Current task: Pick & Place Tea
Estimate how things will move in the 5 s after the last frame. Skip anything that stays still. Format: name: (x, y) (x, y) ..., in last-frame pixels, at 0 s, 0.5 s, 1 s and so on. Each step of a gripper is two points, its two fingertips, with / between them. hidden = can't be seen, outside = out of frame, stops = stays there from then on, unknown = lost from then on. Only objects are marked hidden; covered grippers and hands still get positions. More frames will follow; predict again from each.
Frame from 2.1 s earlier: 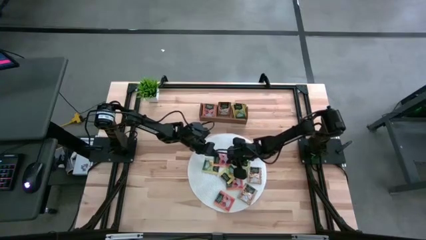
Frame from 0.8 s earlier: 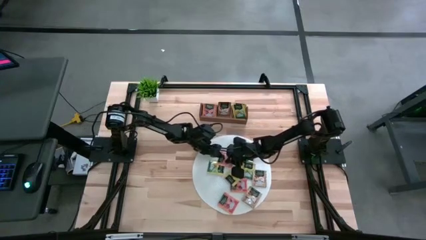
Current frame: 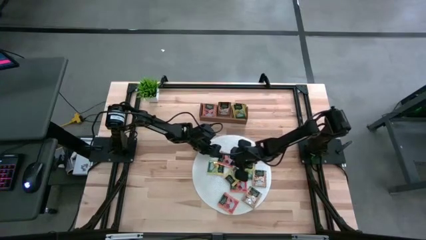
pink tea packet: (226, 160) (224, 160) (223, 159) (223, 158) (225, 157) (227, 157) (228, 153) (231, 145) stops
pink tea packet: (228, 203) (220, 203) stops
brown tea packet: (252, 197) (244, 202) (244, 200) stops
robot's left gripper: (216, 155)/(222, 158) (219, 155)/(225, 157) (220, 156)/(226, 158) (221, 156)/(223, 157) (222, 157)/(222, 157) (223, 157)/(223, 157) (224, 151)/(224, 151) (228, 143)/(228, 143) stops
robot's right gripper: (231, 165)/(231, 165) (229, 165)/(229, 165) (228, 163)/(228, 163) (228, 163)/(228, 163) (227, 163)/(227, 163) (227, 158)/(227, 158) (238, 142)/(238, 142) (236, 144)/(237, 139) (232, 146)/(233, 139) (232, 142)/(232, 141) (232, 142)/(232, 142)

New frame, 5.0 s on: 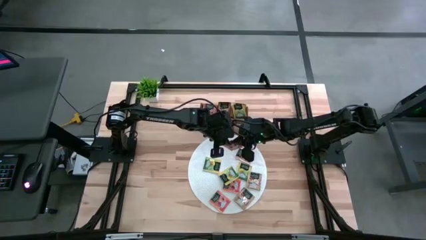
pink tea packet: (232, 145) (233, 143) (232, 133) (231, 122) (231, 119) (231, 118) (230, 118) (229, 117) (227, 117) (214, 108) (210, 107)
robot's left gripper: (229, 144)/(229, 144) (230, 139)/(229, 147) (224, 126)/(224, 135) (226, 125)/(226, 133) (228, 114)/(227, 121) (229, 110)/(228, 117) (228, 112)/(228, 114) (228, 113)/(228, 113) (226, 114)/(226, 114) (213, 103)/(213, 103) (209, 100)/(209, 100)
robot's right gripper: (232, 142)/(232, 142) (232, 141)/(232, 141) (243, 133)/(243, 133) (239, 121)/(239, 121) (237, 116)/(237, 116) (236, 115)/(236, 115) (235, 115)/(235, 115) (235, 112)/(235, 112) (239, 115)/(241, 109) (244, 121)/(247, 114) (245, 119)/(248, 113)

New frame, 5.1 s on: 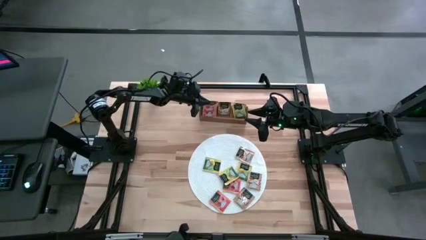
robot's left gripper: (210, 102)/(210, 102) (210, 102)/(210, 102) (208, 98)/(209, 102) (211, 101)/(212, 106) (205, 126)/(205, 133) (203, 154)/(202, 161) (205, 165)/(205, 167) (206, 162)/(204, 169) (209, 161)/(207, 168) stops
robot's right gripper: (245, 119)/(248, 113) (245, 120)/(247, 113) (245, 121)/(248, 115) (244, 131)/(246, 124) (236, 147)/(237, 140) (229, 158)/(231, 151) (229, 164)/(231, 157) (229, 164)/(231, 157) (229, 163)/(231, 156) (229, 162)/(232, 156) (224, 172)/(229, 169)

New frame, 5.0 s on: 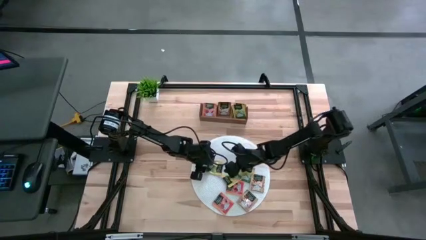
green tea packet: (216, 169) (216, 169) (216, 169) (216, 169) (216, 169) (215, 169) (215, 168) (230, 151) (247, 126) (249, 108) (240, 109)
robot's left gripper: (209, 162)/(207, 169) (209, 162)/(208, 169) (210, 162)/(208, 169) (210, 162)/(208, 169) (210, 162)/(208, 169) (208, 158)/(206, 165) stops
robot's right gripper: (224, 172)/(229, 169) (222, 165)/(228, 165) (222, 164)/(227, 164) (217, 168)/(223, 167) (220, 168)/(222, 168) (222, 169)/(222, 169) (222, 168)/(222, 168) (230, 153)/(230, 153) (256, 128)/(256, 128) (256, 102)/(256, 102) (248, 106)/(248, 106)

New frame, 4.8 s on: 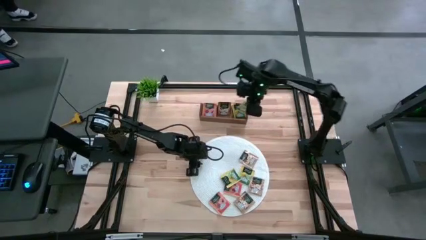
robot's left gripper: (203, 157)/(202, 164) (203, 157)/(203, 164) (203, 157)/(203, 163) (203, 157)/(202, 163) (202, 157)/(202, 164) (202, 157)/(202, 164) (202, 157)/(202, 163) (202, 158)/(202, 164) (203, 161)/(202, 167) (211, 168)/(210, 174) (212, 171)/(211, 178)
robot's right gripper: (250, 105)/(250, 105) (244, 105)/(244, 105) (242, 106)/(242, 106) (244, 109)/(244, 109) (241, 110)/(241, 110) (242, 108)/(242, 106) (241, 111)/(241, 106) (240, 118)/(241, 112) (243, 147)/(243, 142) (238, 168)/(238, 164) (239, 173)/(239, 173)

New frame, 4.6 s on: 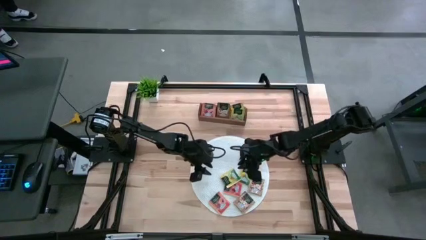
green tea packet: (230, 178) (230, 178) (230, 178) (230, 178) (226, 177) (224, 175) (224, 174) (224, 172) (224, 171) stops
pink tea packet: (233, 188) (233, 188) (233, 188) (232, 188) (228, 187) (226, 185) (226, 184) stops
pink tea packet: (220, 203) (220, 203) (220, 203) (219, 202) (213, 201) (212, 198) stops
brown tea packet: (244, 202) (244, 202) (244, 202) (243, 202) (238, 201) (236, 199) stops
robot's left gripper: (212, 168)/(211, 175) (212, 172)/(211, 179) (217, 171)/(216, 177) (218, 176)/(218, 182) (217, 176)/(218, 182) (215, 171)/(218, 175) (215, 171)/(218, 175) (215, 171)/(219, 175) (216, 167)/(219, 171) (218, 169)/(218, 169) (219, 167)/(219, 167)
robot's right gripper: (238, 168)/(238, 165) (239, 175)/(239, 175) (236, 179)/(236, 179) (237, 180)/(237, 180) (233, 177)/(233, 177) (232, 175)/(232, 175) (230, 174)/(230, 174) (228, 172)/(228, 172) (227, 171)/(227, 171) stops

